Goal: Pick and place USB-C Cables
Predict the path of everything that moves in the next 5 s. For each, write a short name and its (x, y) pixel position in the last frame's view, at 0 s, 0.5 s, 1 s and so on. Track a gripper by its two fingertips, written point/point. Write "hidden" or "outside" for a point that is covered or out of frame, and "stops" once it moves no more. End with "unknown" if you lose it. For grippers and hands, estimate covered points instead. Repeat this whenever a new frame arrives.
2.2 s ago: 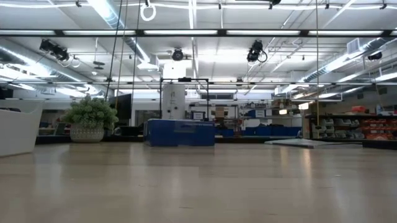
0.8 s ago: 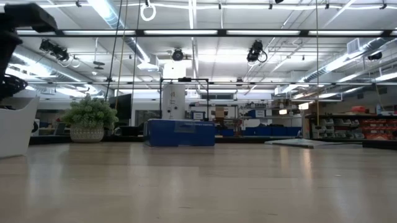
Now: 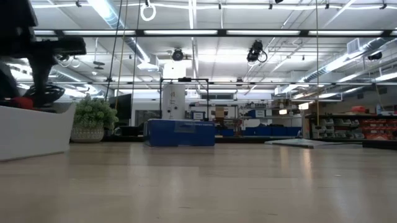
coiled black USB-C cable with red tie: (37, 97) (39, 98) (39, 99) (39, 100) (37, 100) (34, 99) (29, 71) (19, 70) (16, 91) (18, 101) (19, 101)
robot's left gripper: (42, 105)/(25, 108) (43, 83)/(30, 84) (38, 90)/(25, 91) (35, 92)/(1, 93) (25, 117)/outside (15, 120)/outside (10, 75)/outside outside outside outside (15, 111)/outside

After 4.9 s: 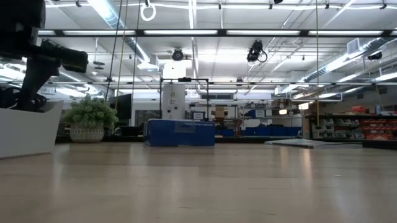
coiled black USB-C cable with red tie: (20, 100) (17, 101) (15, 102) (15, 102) (15, 103) (15, 108) stops
robot's left gripper: (17, 115)/outside (22, 96)/outside (15, 111)/(2, 111) (15, 106)/(4, 106) (4, 85)/outside (12, 110)/(12, 110) (20, 101)/(19, 101) (54, 52)/(54, 52) (98, 5)/(98, 5) (100, 18)/(100, 18) (92, 25)/(92, 25)
robot's right gripper: outside outside outside outside outside outside outside outside outside/(247, 2) outside (284, 13)/(281, 20)

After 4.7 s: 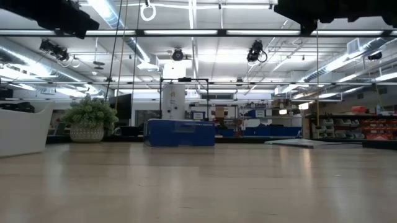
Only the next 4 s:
robot's left gripper: (97, 23)/(97, 23) (91, 31)/(91, 31) (98, 52)/(98, 52) (98, 27)/(97, 26) (96, 19)/(95, 19) stops
robot's right gripper: outside/(273, 6) (292, 27)/(288, 34) (292, 35)/(289, 43) stops

